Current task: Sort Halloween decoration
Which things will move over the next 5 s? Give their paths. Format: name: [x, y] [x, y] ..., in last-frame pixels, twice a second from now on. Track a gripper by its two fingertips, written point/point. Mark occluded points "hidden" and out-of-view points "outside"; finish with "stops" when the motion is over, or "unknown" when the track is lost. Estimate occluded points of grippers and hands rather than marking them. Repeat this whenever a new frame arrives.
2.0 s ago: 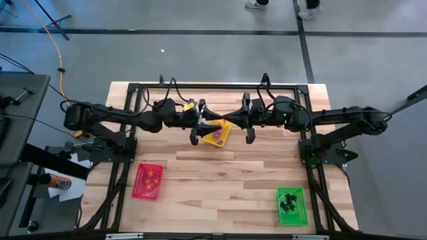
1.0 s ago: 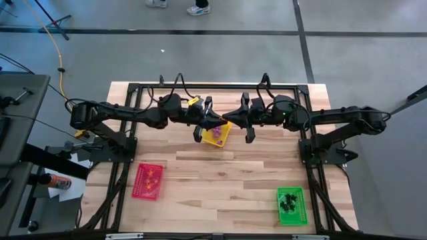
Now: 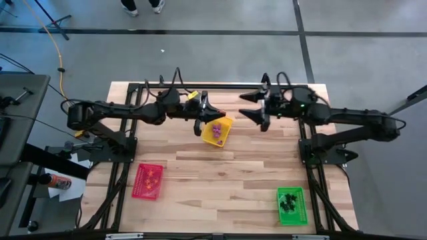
small orange pumpkin decoration: [222, 112] [217, 110] [203, 121] [188, 141] hidden hidden hidden [151, 182] stops
robot's left gripper: [226, 114]/[226, 114] [218, 109]/[218, 109] [215, 113]/[215, 113] [166, 164]/[166, 164] [146, 180]/[146, 180] [146, 180]/[146, 183] [151, 174]/[149, 184] [187, 123]/[189, 135] [195, 111]/[196, 123] [187, 106]/[188, 115] [179, 117]/[179, 118]
robot's right gripper: [238, 110]/[238, 97] [251, 109]/[251, 96] [250, 111]/[250, 98] [249, 112]/[251, 100] [249, 113]/[251, 101] [249, 114]/[251, 102] [249, 114]/[251, 102] [249, 114]/[251, 102] [249, 110]/[251, 97] stops

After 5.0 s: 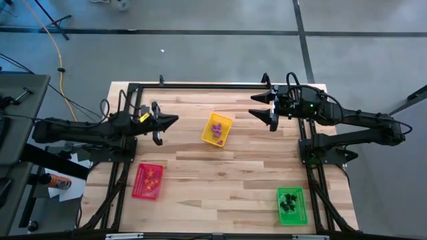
robot's left gripper: [179, 117]/[179, 118] [172, 119]/[172, 119] [173, 121]/[173, 121] [174, 127]/[174, 127] [174, 127]/[174, 127] [173, 125]/[173, 125] [171, 123]/[171, 123] [168, 121]/[168, 121] [166, 122]/[166, 122] [168, 128]/[168, 128] [168, 129]/[168, 129]
robot's right gripper: [249, 110]/[251, 98] [249, 110]/[251, 98] [256, 110]/[257, 98] [280, 116]/[280, 115] [269, 129]/[269, 129] [271, 132]/[271, 132] [270, 137]/[270, 137] [265, 141]/[265, 141] stops

